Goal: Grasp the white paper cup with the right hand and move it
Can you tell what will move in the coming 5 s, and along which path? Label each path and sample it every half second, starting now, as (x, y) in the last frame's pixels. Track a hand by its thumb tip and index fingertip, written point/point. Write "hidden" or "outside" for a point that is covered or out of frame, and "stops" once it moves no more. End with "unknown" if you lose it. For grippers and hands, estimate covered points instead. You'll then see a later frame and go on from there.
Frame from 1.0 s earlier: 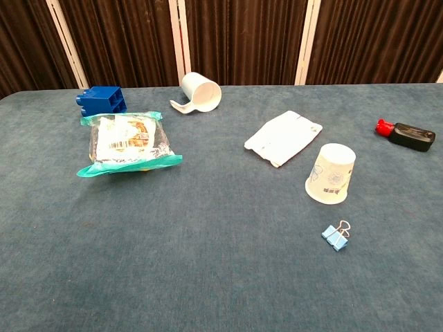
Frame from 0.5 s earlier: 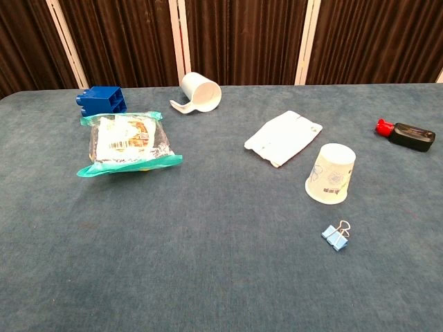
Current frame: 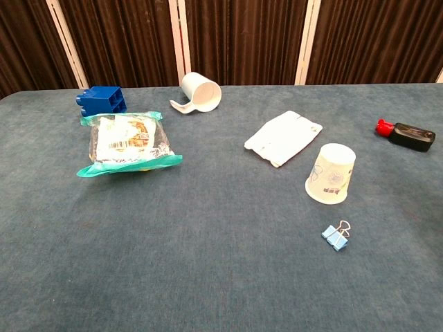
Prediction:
white paper cup: (330, 174) (330, 174) (332, 175) (336, 176) (329, 177) (325, 206) (327, 221) (334, 215) (341, 201) (358, 216) (361, 221)
light blue binder clip: (336, 236) (336, 236) (336, 236) (336, 236) (336, 236) (336, 236) hidden hidden (352, 228) hidden hidden
white and black robot hand: outside (379, 159)/(352, 94) (340, 175)/(320, 129) (331, 173)/(323, 154) (324, 175)/(315, 159) (320, 206)/(309, 188) (321, 223)/(311, 204) (326, 218)/(318, 200) (332, 204)/(323, 185) (352, 218)/(337, 192) (367, 225)/(328, 161)

